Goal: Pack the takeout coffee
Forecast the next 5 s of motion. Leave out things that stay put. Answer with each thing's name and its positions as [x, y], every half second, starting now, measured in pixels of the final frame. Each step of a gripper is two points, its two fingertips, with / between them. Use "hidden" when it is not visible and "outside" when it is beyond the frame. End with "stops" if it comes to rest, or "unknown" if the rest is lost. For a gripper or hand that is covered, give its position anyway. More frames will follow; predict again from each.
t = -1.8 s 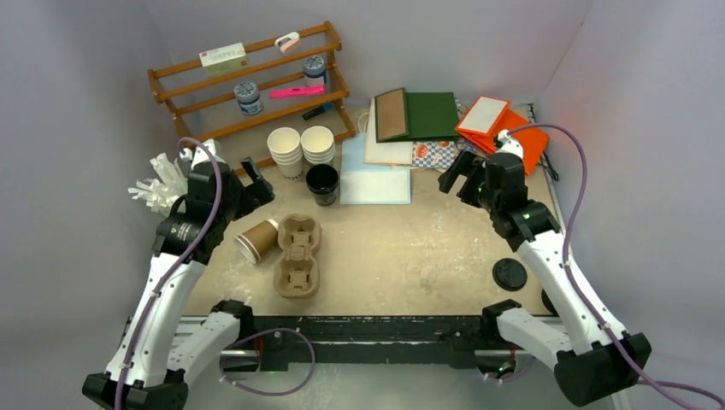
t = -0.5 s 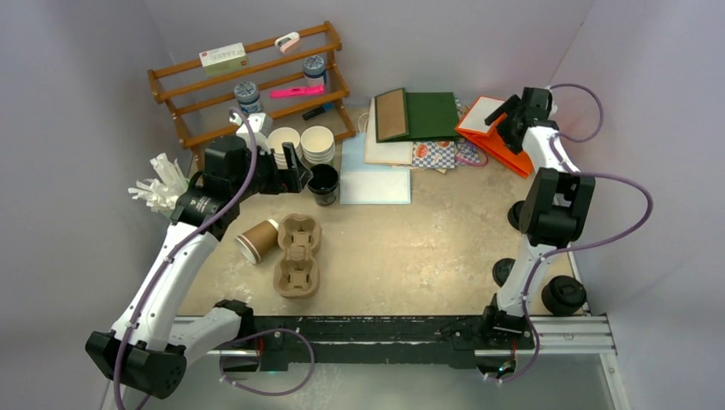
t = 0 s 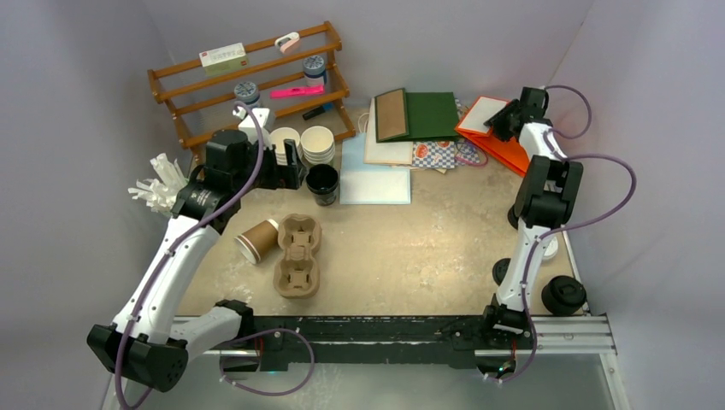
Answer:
orange paper bag: [498, 136] [482, 102] [453, 131] [411, 197] [392, 223] [392, 223] [387, 225] [379, 227] [380, 224] [384, 218] [386, 211]
left gripper: [291, 140]/[298, 187] [294, 136]/[302, 181] [299, 136]/[312, 181] [340, 146]/[347, 192] [388, 177]/[385, 215] [402, 197]/[396, 227] [392, 206]/[387, 228] [377, 220]/[374, 229] [365, 211]/[363, 218] [362, 204]/[360, 210] [361, 197]/[358, 203]
right gripper: [485, 123]/[497, 135] [473, 99]/[480, 107] [441, 134]/[446, 140] [426, 177]/[441, 184] [434, 207]/[454, 216] [437, 223]/[453, 231] [434, 222]/[446, 227] [430, 219]/[436, 223] [428, 216]/[441, 224] [429, 214]/[438, 220] [430, 212]/[435, 216]

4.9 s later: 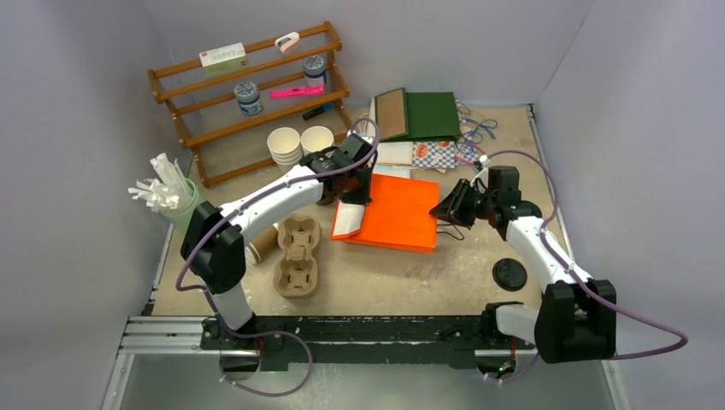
orange paper bag: [386, 212] [386, 203] [392, 199] [385, 208] [384, 213] [388, 216] [395, 213] [408, 196] [421, 179] [458, 207] [438, 230]
left gripper: [360, 198]/[357, 204] [365, 189]/[362, 196] [358, 185]/[357, 191] [348, 191]/[346, 198] [344, 196]/[343, 203] [349, 198]/[348, 205] [350, 198]/[350, 207] [347, 195]/[350, 209] [344, 192]/[350, 211] [339, 188]/[348, 204] [327, 182]/[335, 202]
right gripper: [429, 212]/[435, 216] [433, 211]/[437, 215] [439, 206]/[444, 210] [444, 187]/[450, 192] [439, 189]/[450, 199] [429, 208]/[445, 224] [431, 202]/[444, 216] [437, 177]/[446, 187] [443, 153]/[448, 157] [467, 173]/[472, 177] [419, 189]/[443, 195]

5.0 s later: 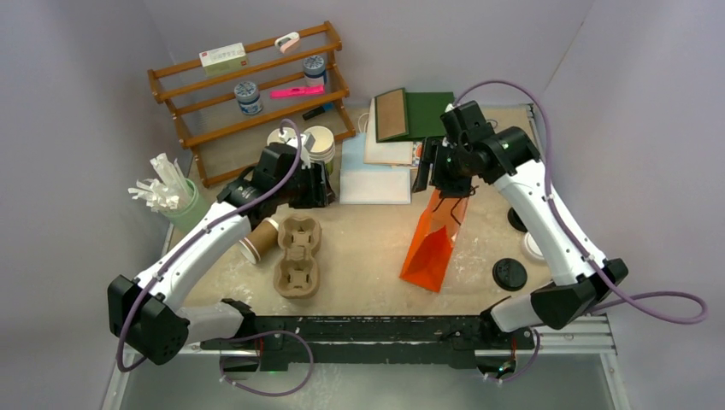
orange paper bag: [436, 231] [435, 230] [435, 230] [434, 229] [429, 218] [438, 186] [443, 180] [446, 181] [449, 181] stops
left gripper: [326, 181]/[334, 202] [348, 176]/[362, 202] [372, 174]/[390, 204] [388, 180]/[404, 210] [349, 170]/[360, 198] [316, 161]/[319, 200] [299, 170]/[296, 208] [287, 186]/[280, 217] [275, 202]/[263, 226] [263, 217]/[246, 236] [258, 225]/[241, 246]
right gripper: [415, 190]/[441, 196] [441, 176]/[464, 185] [461, 172]/[479, 183] [459, 192]/[470, 200] [456, 180]/[461, 184] [469, 150]/[474, 155] [442, 152]/[447, 161] [401, 165]/[408, 177] [361, 178]/[369, 193] [321, 190]/[330, 210] [321, 199]/[332, 219]

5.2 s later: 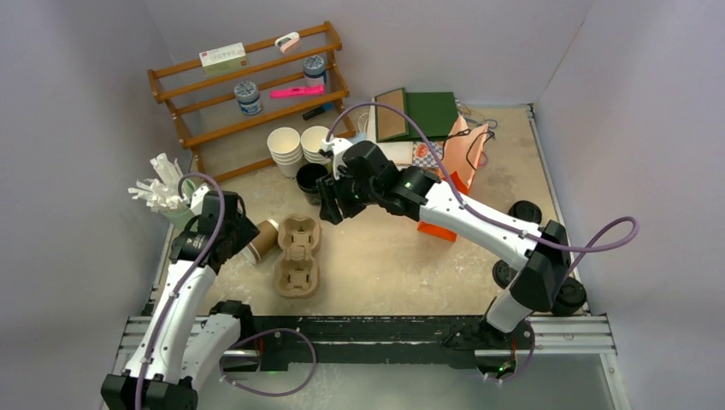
outer brown paper cup: [259, 240] [241, 246] [223, 253] [205, 259] [184, 274] [170, 283] hidden hidden hidden hidden hidden
inner brown paper cup: [255, 243] hidden hidden hidden hidden [165, 283] hidden hidden hidden hidden hidden
left gripper: [256, 229]/[239, 251] [250, 223]/[232, 248] [244, 217]/[225, 244] [238, 211]/[218, 240] [239, 217]/[214, 245] [227, 226]/[202, 252] [195, 240]/[177, 263] [169, 251]/[156, 272] [166, 251]/[153, 273] [163, 250]/[150, 273] [160, 249]/[146, 274]
right gripper: [321, 204]/[333, 223] [322, 205]/[334, 224] [323, 207]/[335, 225] [324, 208]/[336, 227] [325, 210]/[338, 228] [326, 212]/[339, 230] [326, 215]/[339, 232] [325, 218]/[338, 233] [322, 218]/[333, 233] stops

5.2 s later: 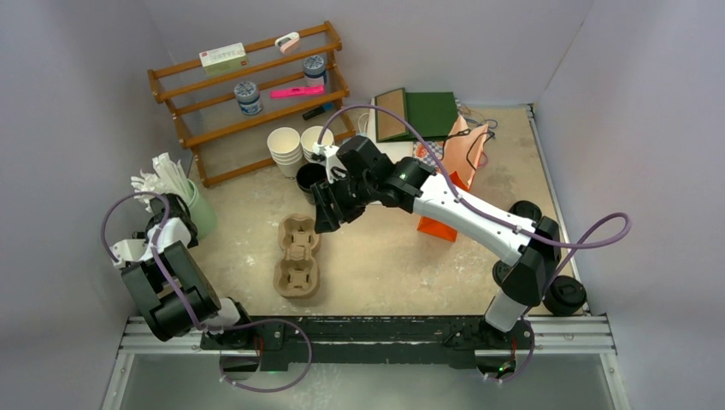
outer brown paper cup: hidden [143, 268] [173, 265] [205, 264] [237, 247] [268, 202] [309, 186] [331, 172] [337, 164] stops
inner brown paper cup: hidden [138, 267] hidden hidden [232, 243] [266, 196] [309, 179] [334, 166] [341, 157] [343, 154] [347, 156]
left gripper: [159, 249]/[145, 274] [152, 251]/[143, 281] [184, 243]/[172, 277] [216, 239]/[200, 279] [245, 227]/[223, 269] [276, 193]/[251, 225] [311, 169]/[301, 205] [321, 160]/[330, 194] stops
right gripper: [316, 219]/[323, 233] [316, 219]/[323, 233] [314, 214]/[321, 229] [319, 204]/[325, 220] [332, 186]/[343, 199] [337, 179]/[357, 182] [353, 162]/[374, 167] [362, 151]/[385, 157] [358, 151]/[375, 159] [358, 154]/[367, 160] [362, 158]/[368, 162]

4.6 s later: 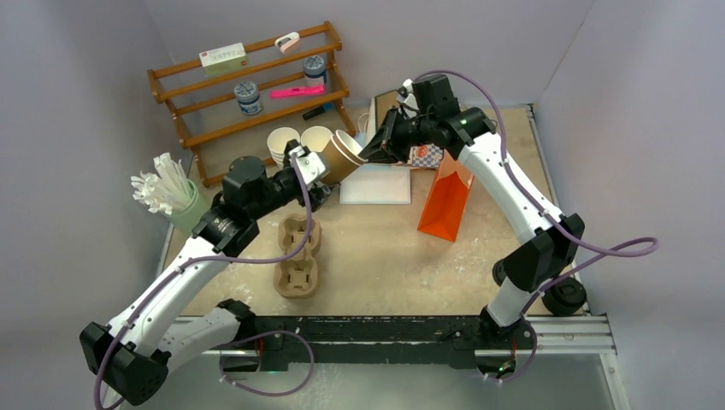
outer brown paper cup: [339, 160] [346, 166] [373, 196] [368, 208] [365, 208] [371, 217] [373, 223] [376, 228] stops
inner brown paper cup: [343, 154] [351, 160] [375, 191] [370, 204] [367, 204] [372, 212] [374, 219] [376, 224] [377, 224] [377, 222] [376, 207]
left gripper: [322, 157]/[334, 188] [323, 164]/[334, 192] [339, 181]/[347, 188] [349, 195]/[353, 201] [351, 201]/[354, 205] [354, 211]/[355, 216] [355, 216]/[356, 220] [358, 221]/[358, 224] stops
right gripper: [359, 155]/[366, 160] [366, 162]/[372, 165] [390, 187]/[396, 190] [385, 199]/[390, 203] [382, 199]/[388, 202] [384, 207]/[390, 209] [387, 212]/[392, 214] [389, 216]/[394, 218] [390, 217]/[394, 219] [390, 215]/[395, 217] [390, 201]/[395, 204]

